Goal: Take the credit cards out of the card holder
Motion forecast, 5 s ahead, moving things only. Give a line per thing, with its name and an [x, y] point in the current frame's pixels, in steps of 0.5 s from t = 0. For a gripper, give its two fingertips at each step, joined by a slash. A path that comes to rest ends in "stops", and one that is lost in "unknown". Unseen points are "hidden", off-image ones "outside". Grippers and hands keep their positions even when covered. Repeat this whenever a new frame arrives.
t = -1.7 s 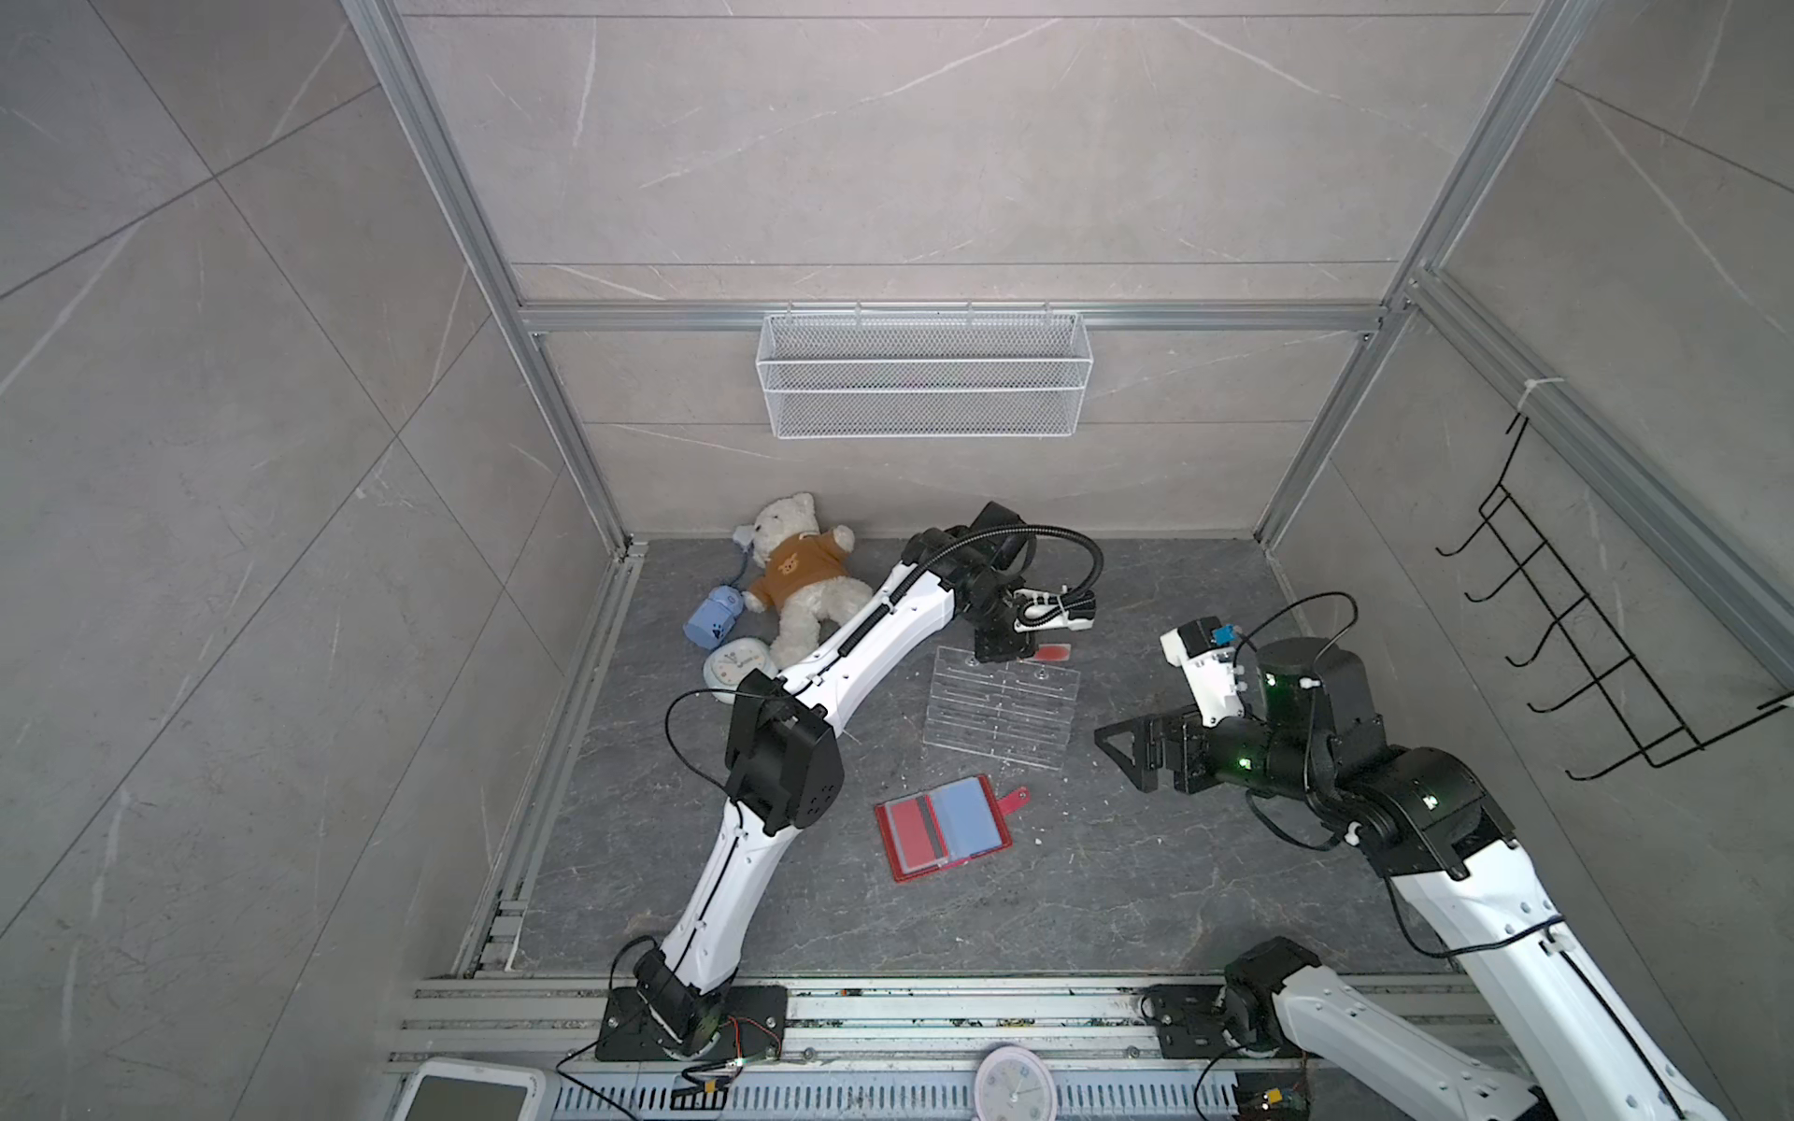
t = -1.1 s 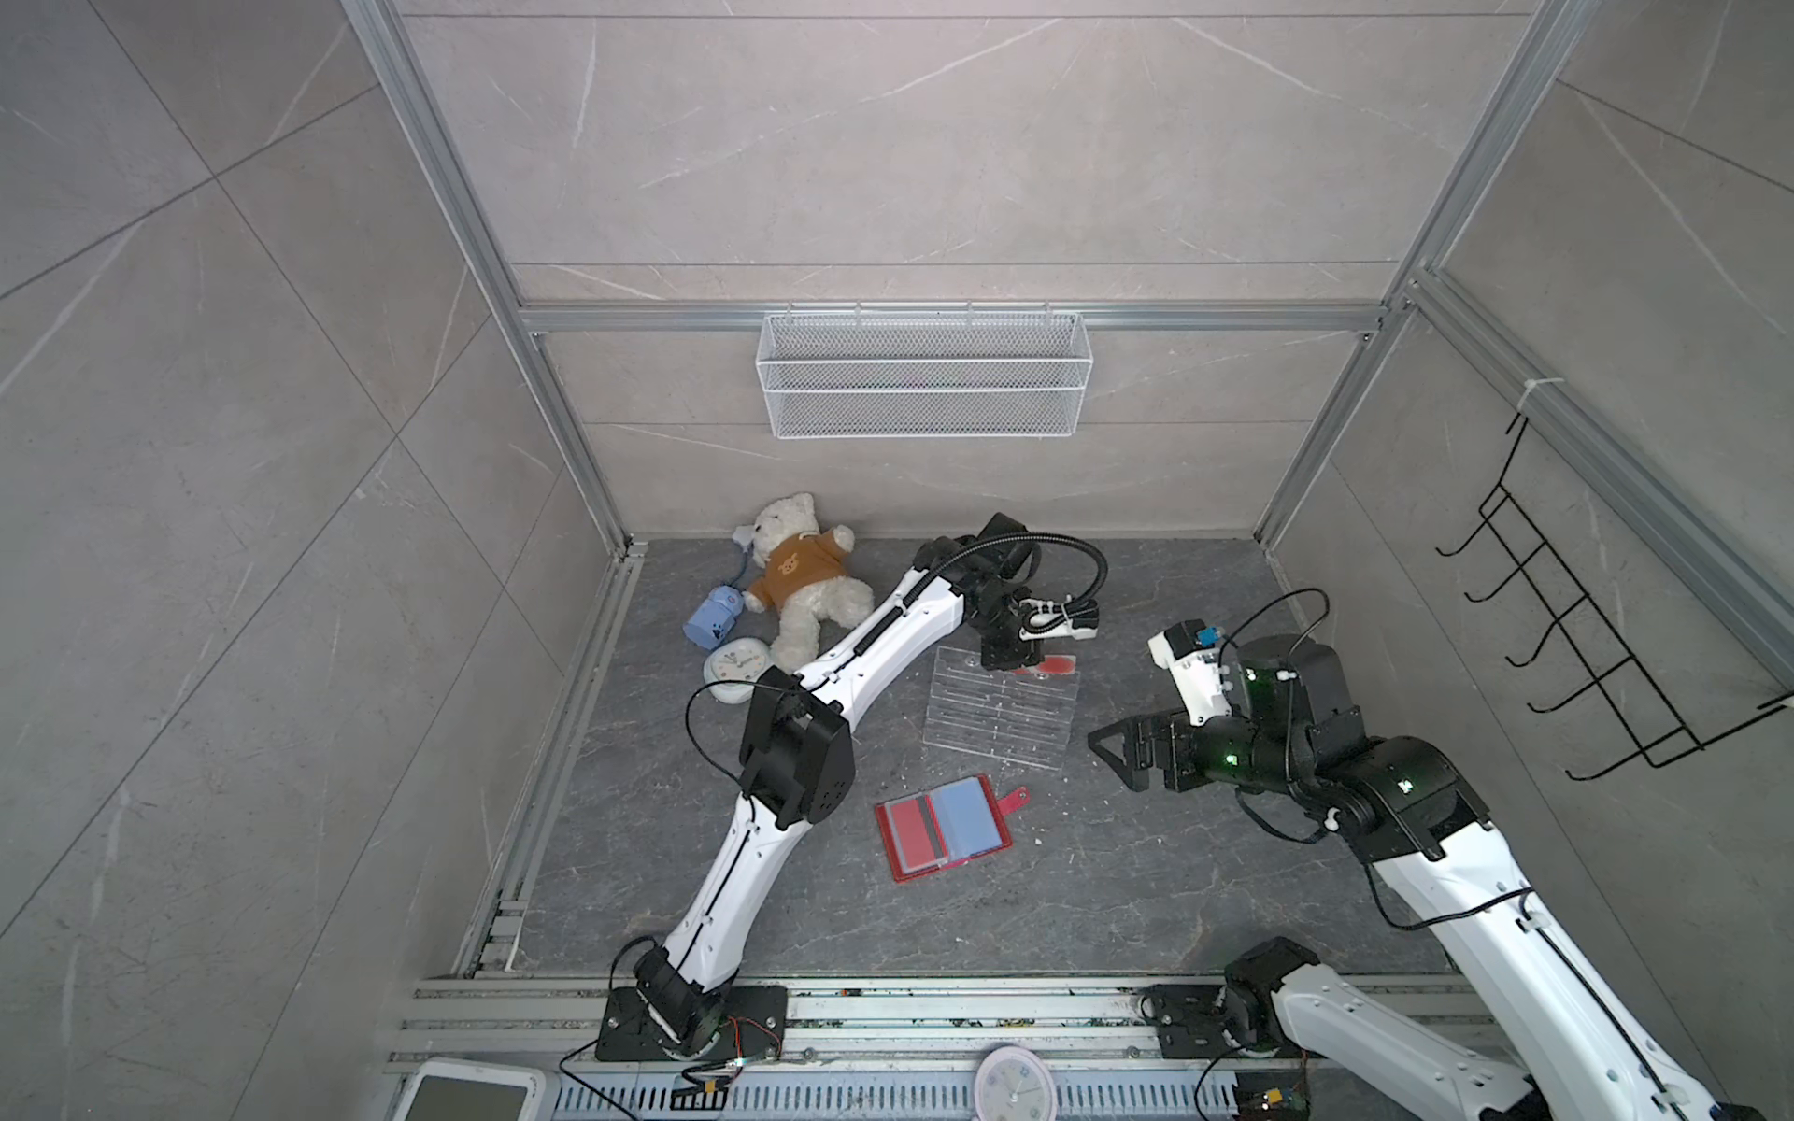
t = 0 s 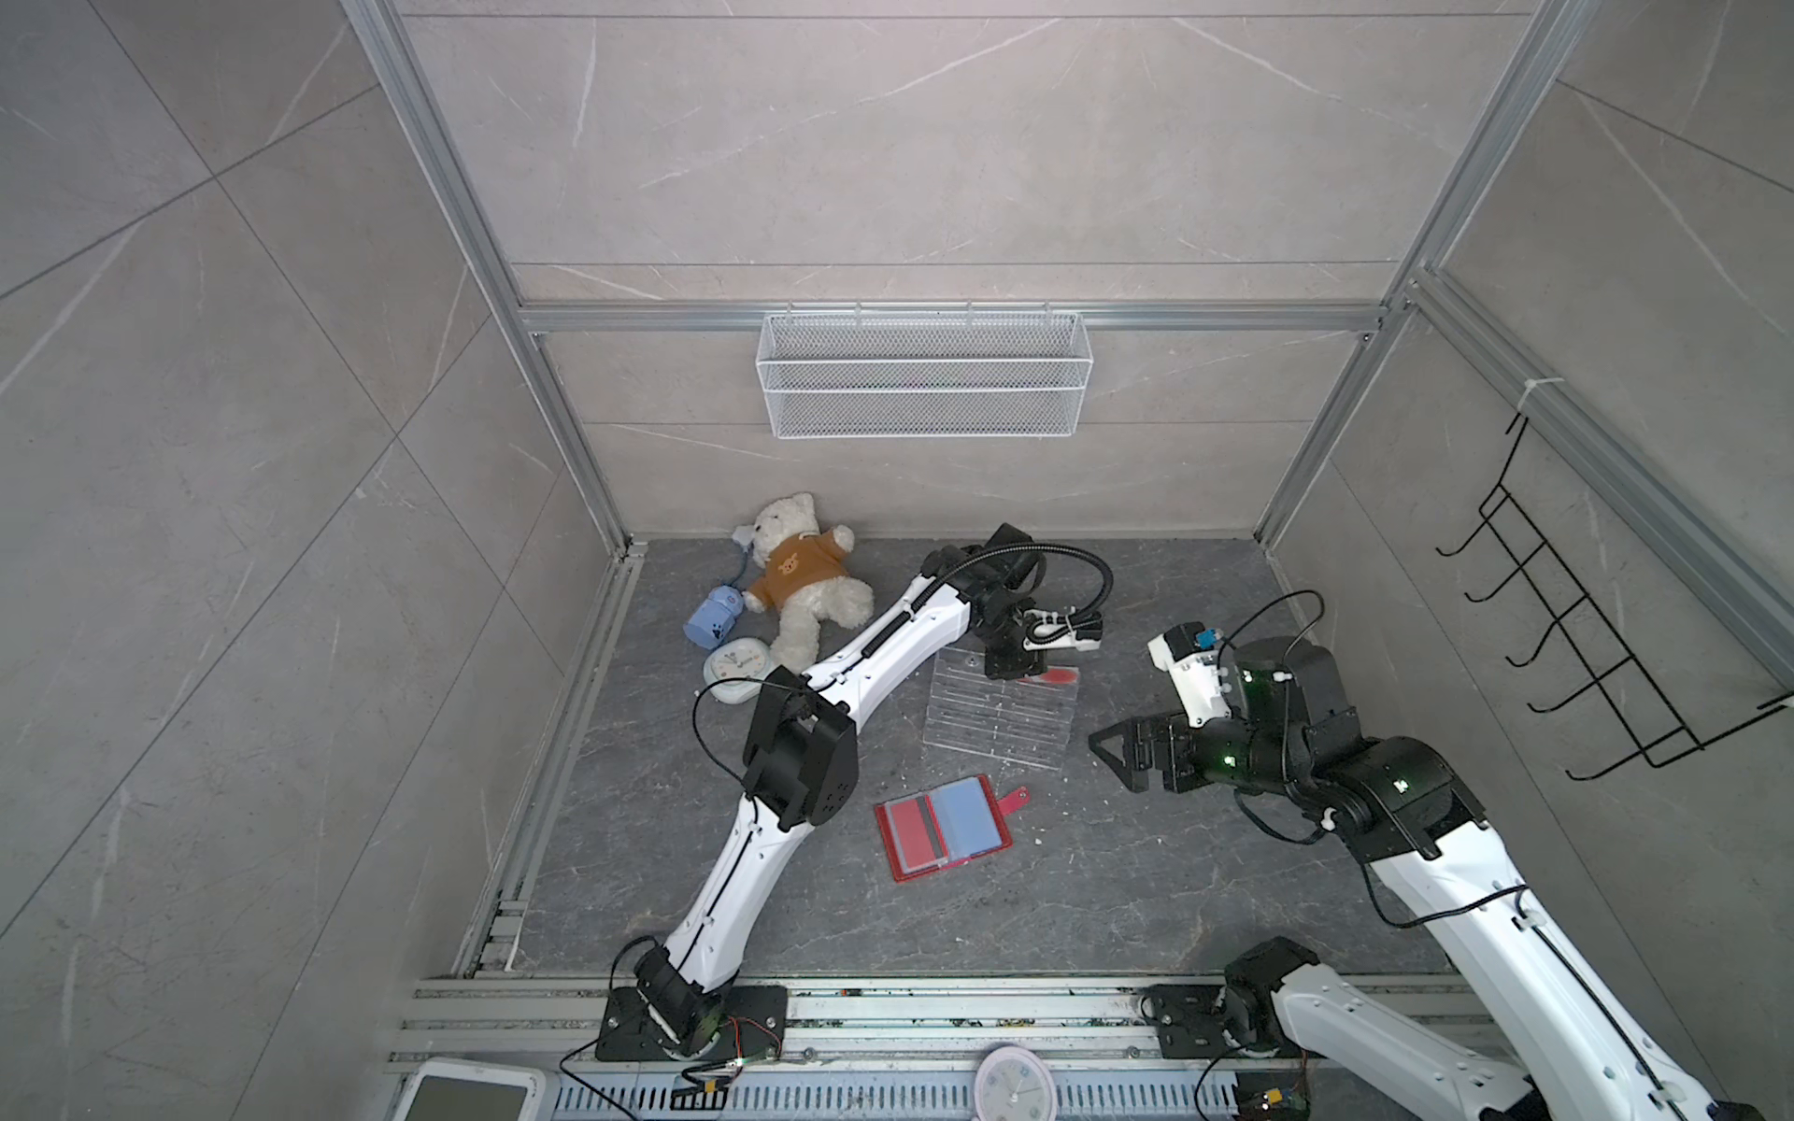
left gripper: [1043, 673]/[1043, 664] [1045, 665]/[1049, 651] [1047, 658]/[1056, 638] [1018, 676]/[1031, 647] [940, 734]/[959, 687] [887, 799]/[907, 753] [883, 827]/[896, 793] [890, 839]/[896, 815] [896, 834]/[905, 812] [905, 829]/[913, 811] [914, 827]/[922, 813]
right gripper: [1088, 740]/[1121, 726] [1089, 741]/[1122, 727] [1090, 742]/[1123, 728] [1095, 743]/[1128, 731] [1105, 745]/[1139, 736] [1096, 745]/[1130, 737] [1051, 772]/[1074, 763] [1003, 800]/[1016, 792] [980, 814]/[991, 806] stops

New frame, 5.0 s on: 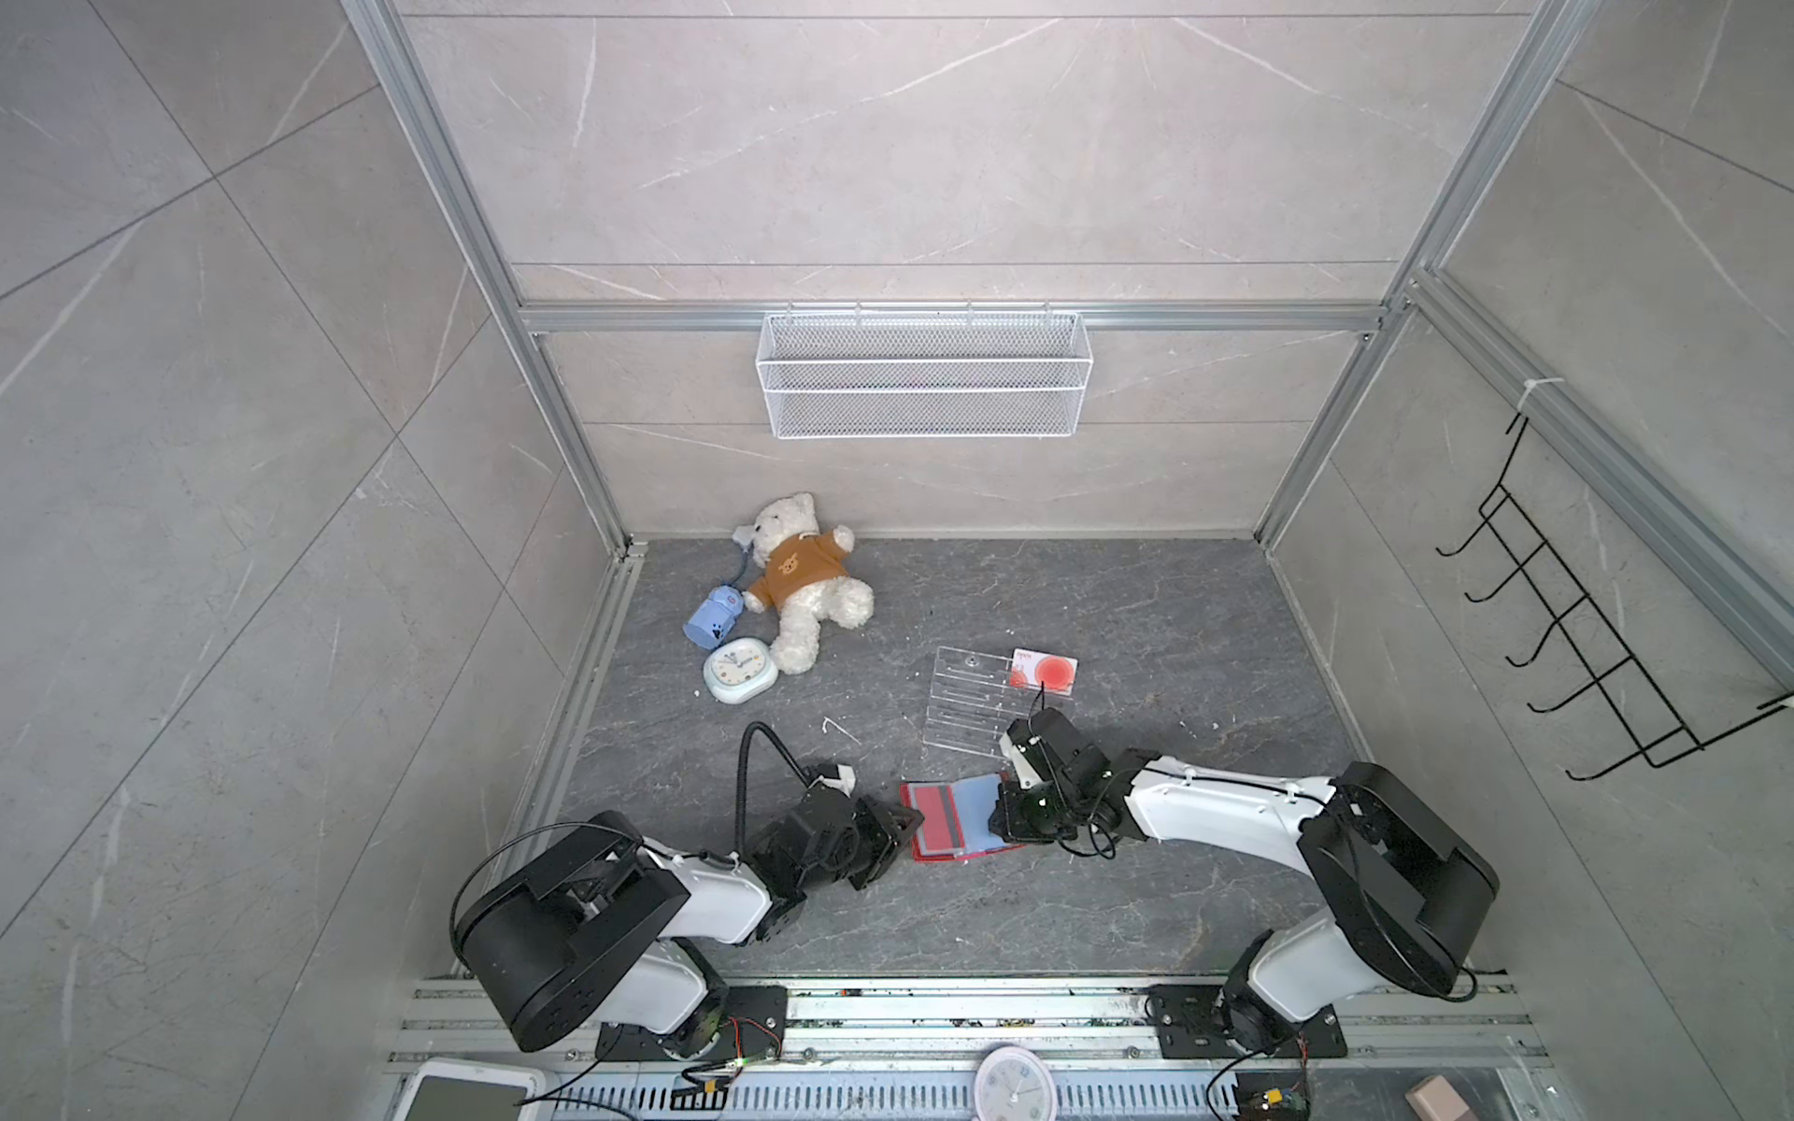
right gripper: [987, 824]/[998, 816] [987, 824]/[998, 816] [980, 819]/[996, 818] [951, 809]/[981, 831] [920, 828]/[947, 851] stops

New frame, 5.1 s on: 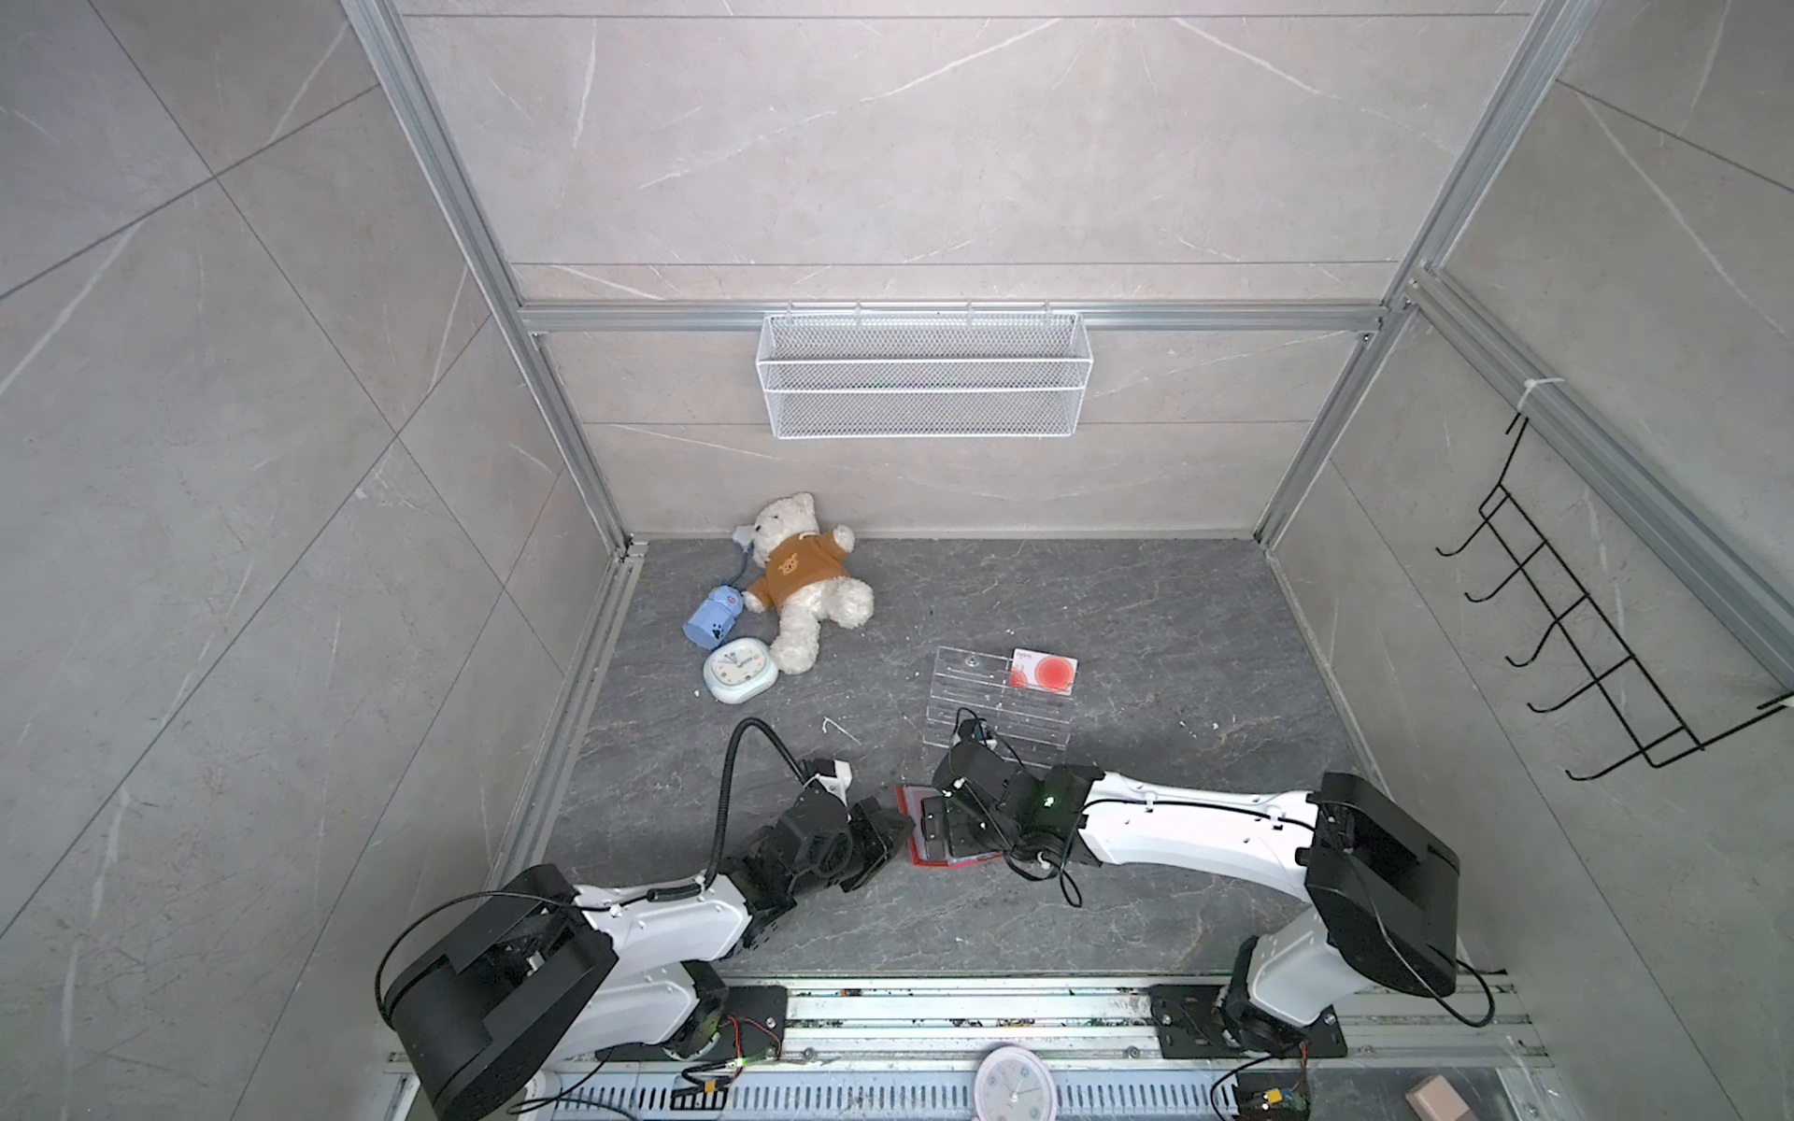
left gripper: [908, 830]/[914, 816] [908, 830]/[914, 816] [908, 830]/[914, 816] [908, 830]/[914, 816] [914, 831]/[919, 817] [924, 834]/[930, 820] [930, 837]/[935, 823] [917, 820]/[929, 794] [923, 810]/[940, 778] [959, 835]/[978, 808] [969, 845]/[987, 827]
right gripper: [922, 827]/[936, 855] [916, 831]/[930, 859] [914, 836]/[926, 860] [917, 838]/[928, 859] [928, 838]/[938, 854] [975, 840]/[983, 854] [1008, 830]/[1017, 851] [1023, 815]/[1034, 839] [1022, 814]/[1034, 837] [1011, 827]/[1023, 842] [1009, 834]/[1018, 846]

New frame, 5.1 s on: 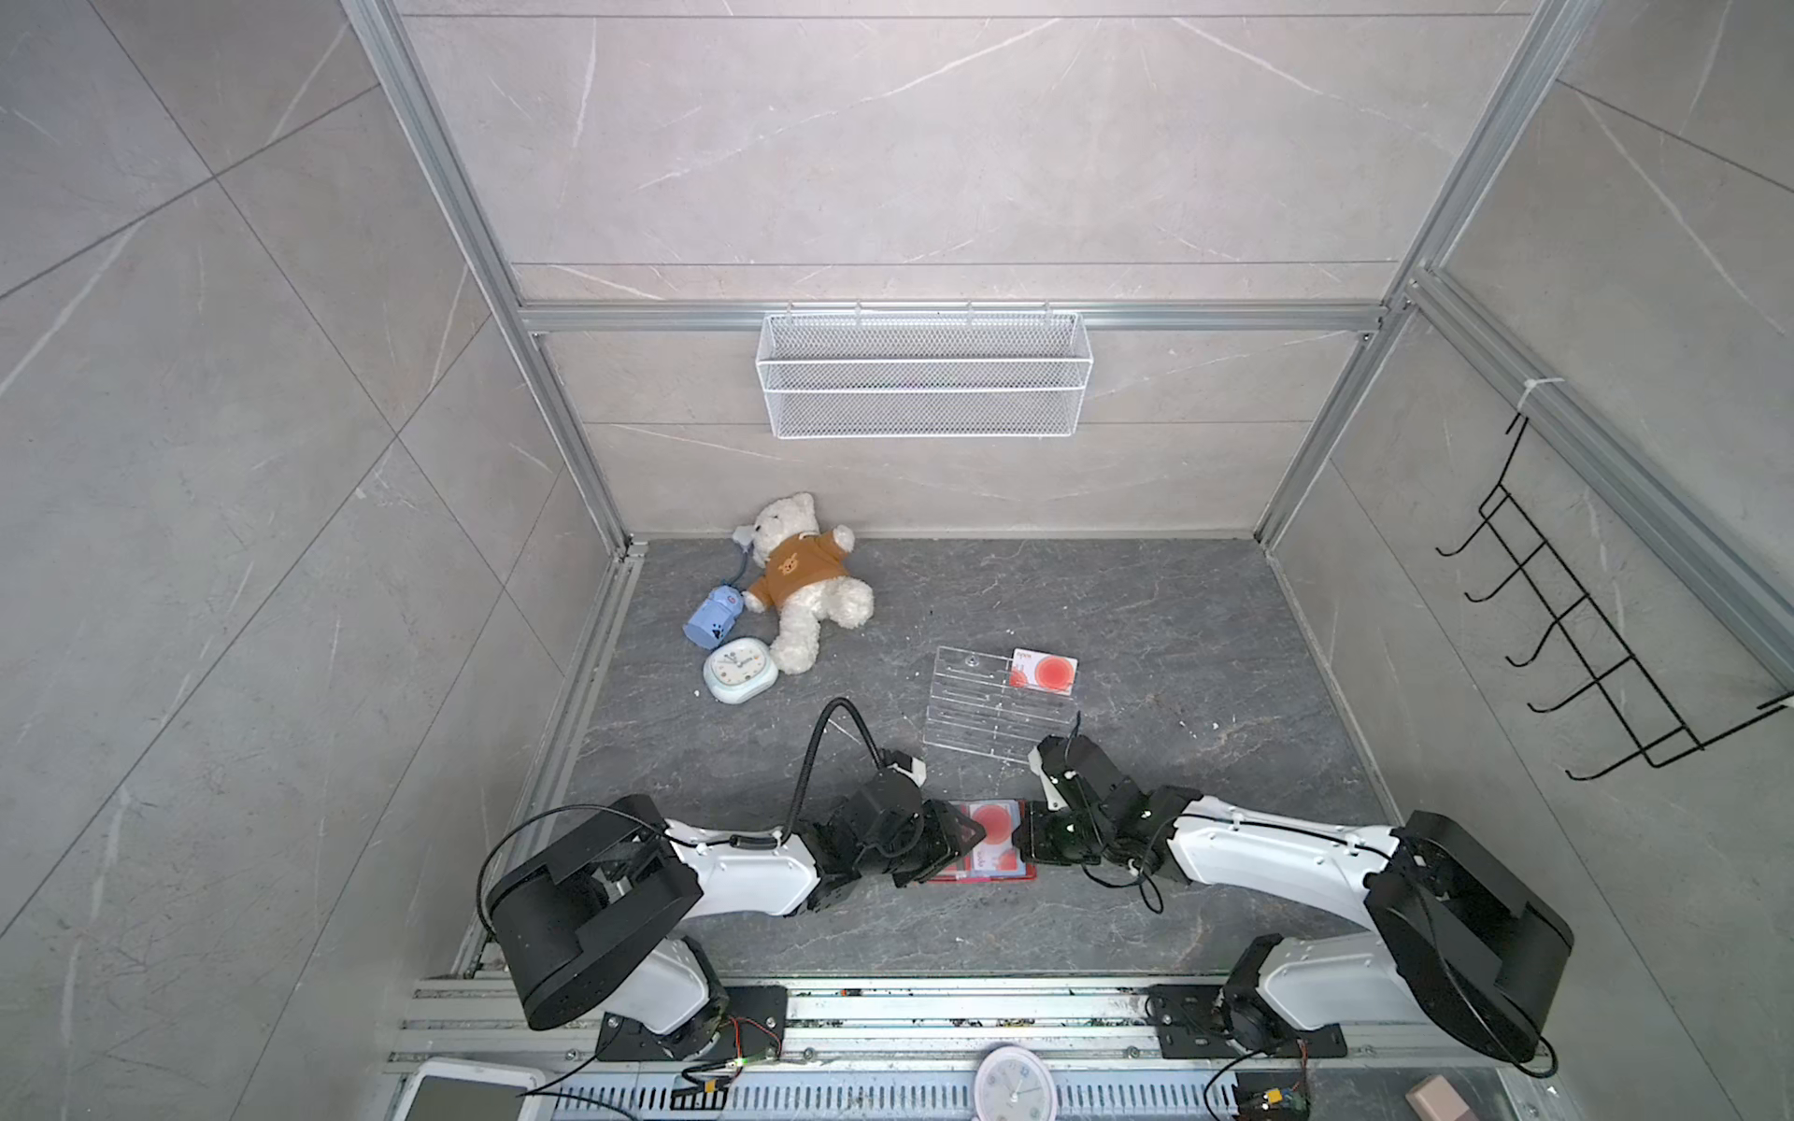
red and white card: [992, 838] [987, 838] [984, 838] [976, 836] [971, 835] [970, 835] [968, 828] [961, 809] [962, 804] [975, 804] [984, 812]
right gripper: [1009, 835]/[1018, 846] [1004, 835]/[1013, 846] [1004, 835]/[1012, 846] [1004, 835]/[1012, 846] [1004, 835]/[1012, 846] [1004, 835]/[1012, 846] [1004, 835]/[1013, 846] [1002, 831]/[1014, 845] [990, 812]/[1016, 841] [1007, 809]/[1038, 841] [1019, 807]/[1056, 844]

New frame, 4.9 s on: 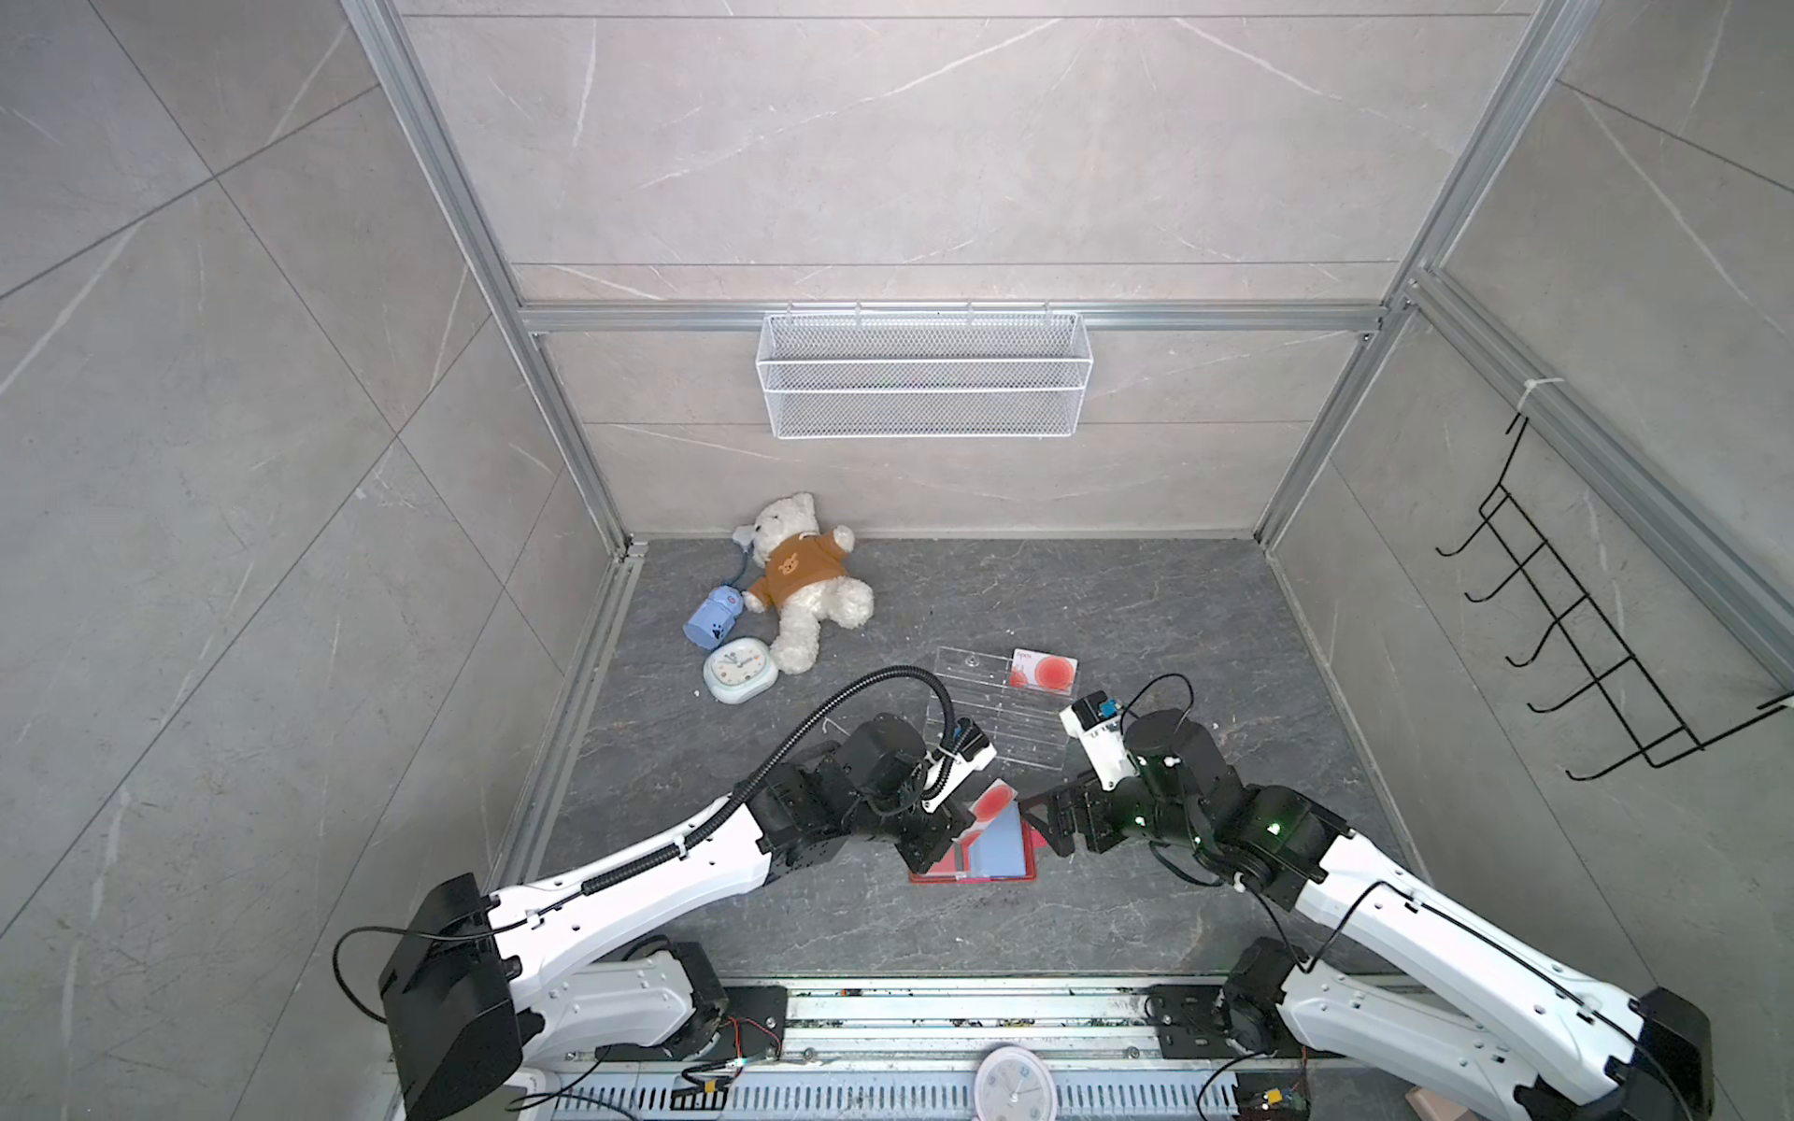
red and white card: [984, 810] [982, 820] [984, 824] [987, 827] [986, 833] [977, 840] [964, 849] [957, 860] [954, 865] [951, 861] [947, 852]
left gripper: [970, 824]/[973, 816] [968, 832]/[969, 824] [970, 835]/[970, 827] [972, 837]/[972, 828] [969, 841]/[969, 833] [960, 849]/[960, 840] [949, 856]/[949, 848] [943, 864]/[943, 855] [937, 871]/[937, 861] [923, 865]/[932, 846] [907, 850]/[929, 816]
right gripper: [1018, 807]/[1054, 844] [1026, 809]/[1064, 845] [1032, 810]/[1071, 846] [1026, 815]/[1066, 850] [1014, 822]/[1056, 854] [995, 836]/[1035, 856] [980, 853]/[1008, 855] [973, 856]/[988, 856] [969, 858]/[977, 861] stops

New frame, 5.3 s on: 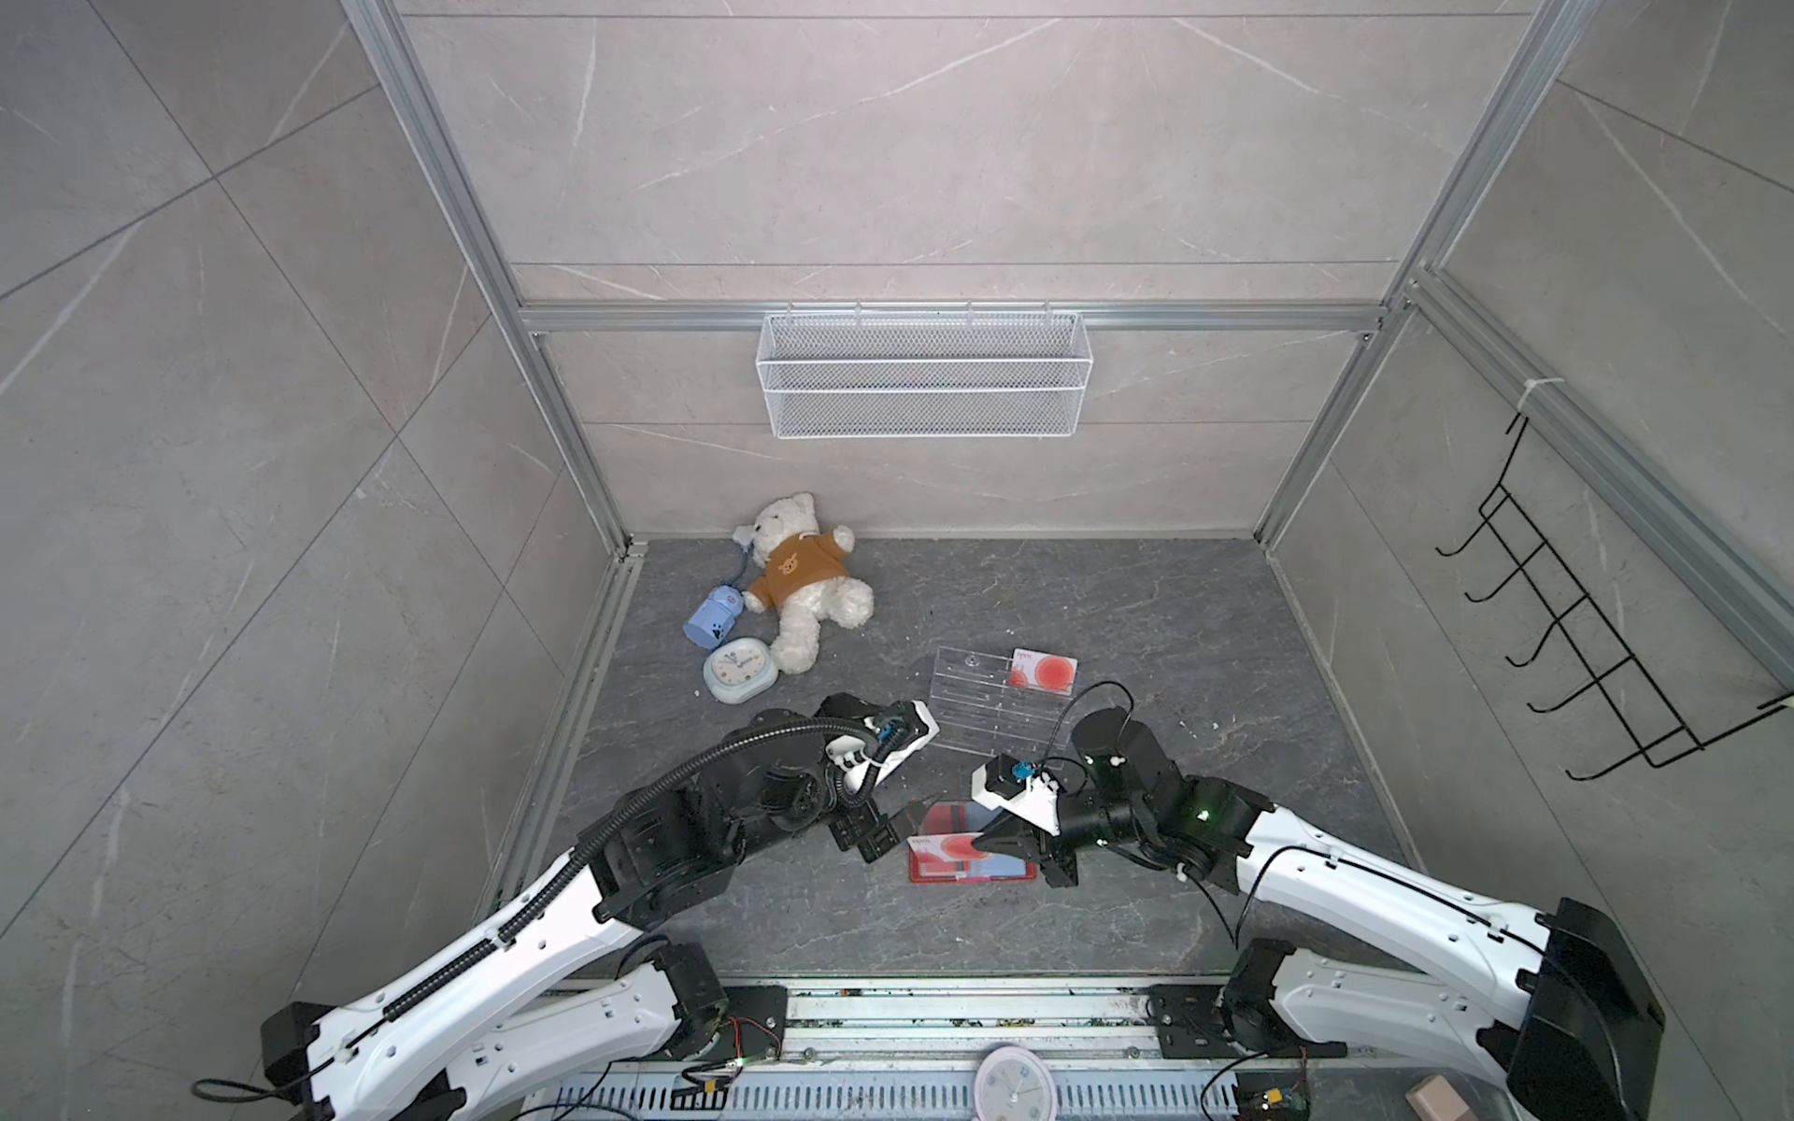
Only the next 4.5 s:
red and white card: [945, 846] [950, 793] [956, 751] [984, 702] [1014, 669] [1036, 656] stops
left gripper: [897, 841]/[928, 799] [847, 821]/[886, 773] [810, 832]/[855, 785] [822, 856]/[867, 809] [843, 860]/[889, 816] [876, 848]/[918, 803] [900, 844]/[939, 799] [912, 839]/[948, 794] [915, 835]/[952, 790] [923, 831]/[960, 788]
right gripper: [970, 841]/[975, 846] [973, 790]/[978, 796] [975, 748]/[981, 754] [1006, 702]/[1011, 707] [1031, 669]/[1037, 674] [1054, 653]/[1059, 659] stops

